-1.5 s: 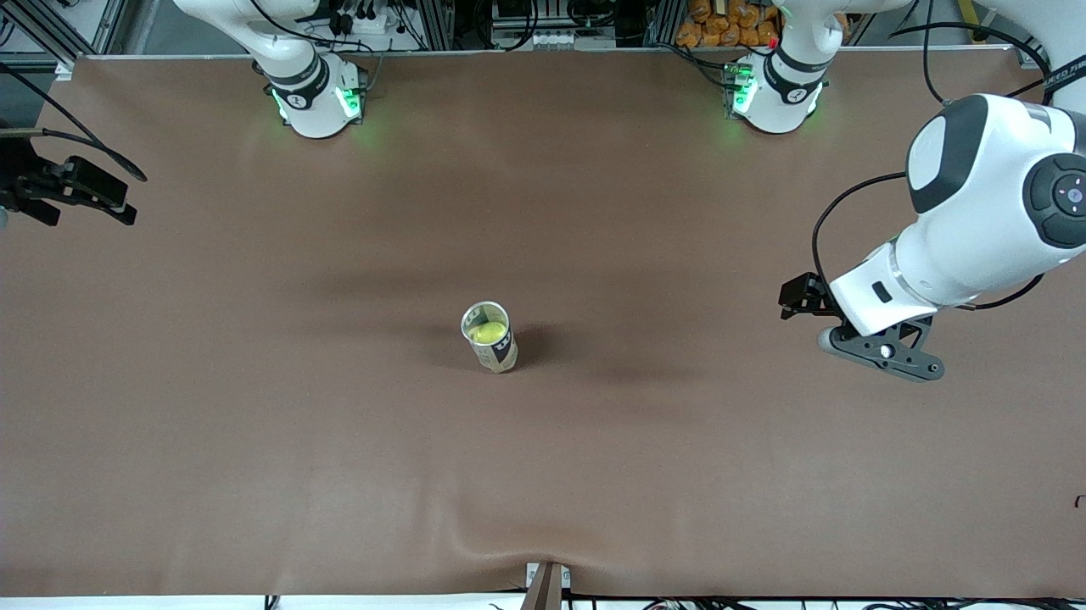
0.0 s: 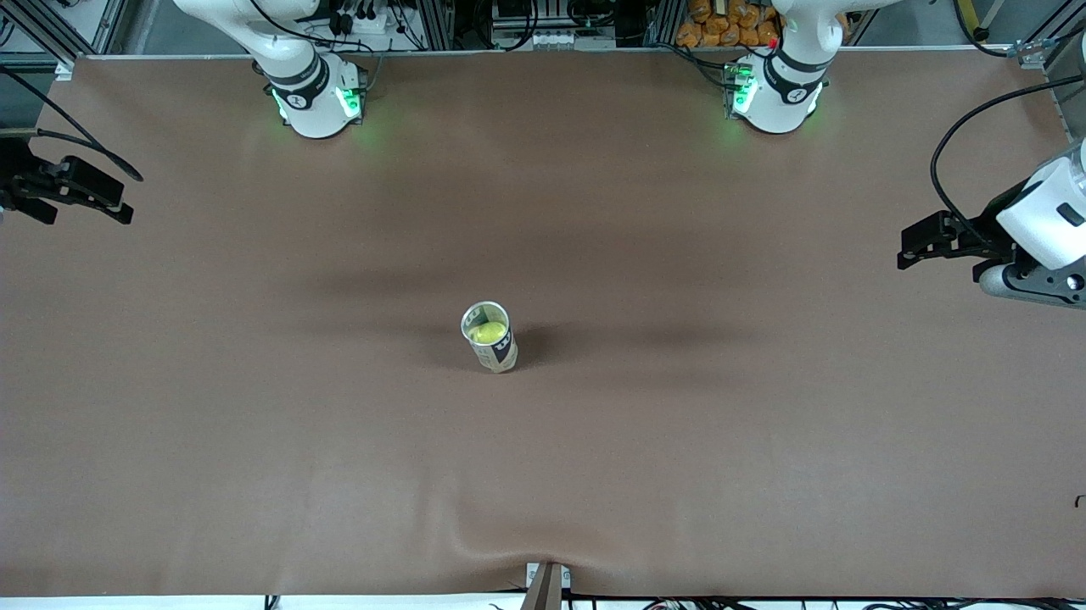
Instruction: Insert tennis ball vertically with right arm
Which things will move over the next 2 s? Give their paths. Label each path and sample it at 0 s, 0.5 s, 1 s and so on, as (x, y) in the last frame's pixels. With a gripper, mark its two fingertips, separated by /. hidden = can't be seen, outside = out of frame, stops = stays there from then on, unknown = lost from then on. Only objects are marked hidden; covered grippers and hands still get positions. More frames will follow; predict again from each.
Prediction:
robot's left gripper: (906, 266)/(980, 277) (942, 265)/(1028, 273) (941, 219)/(1031, 225) (931, 179)/(1013, 180) (924, 166)/(1003, 165)

